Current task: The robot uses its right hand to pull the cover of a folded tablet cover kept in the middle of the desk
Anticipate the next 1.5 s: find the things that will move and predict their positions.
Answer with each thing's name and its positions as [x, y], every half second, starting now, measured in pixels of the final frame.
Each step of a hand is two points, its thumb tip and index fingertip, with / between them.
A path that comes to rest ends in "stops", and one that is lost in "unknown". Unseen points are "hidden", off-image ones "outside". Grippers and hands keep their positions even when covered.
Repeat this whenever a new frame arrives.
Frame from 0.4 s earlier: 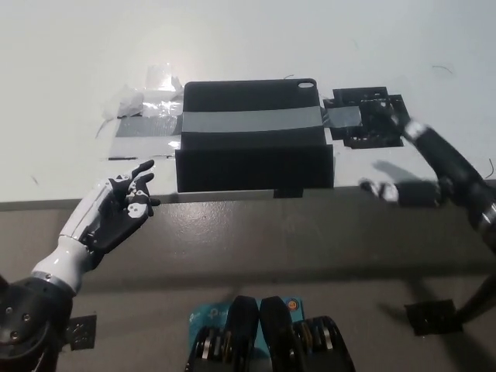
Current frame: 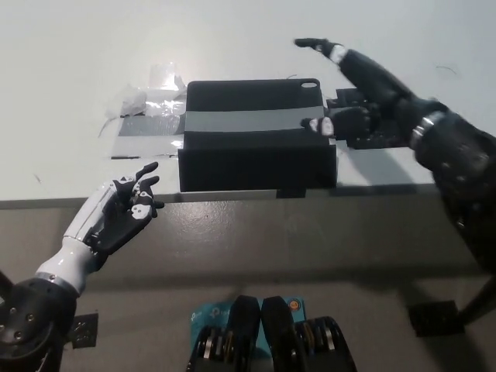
black tablet cover: [256, 135] [256, 135] [256, 136] [253, 154]
right robot hand: [301, 122]/[295, 42] [282, 165]/[275, 110] [289, 188]/[276, 140] [289, 225]/[267, 176]

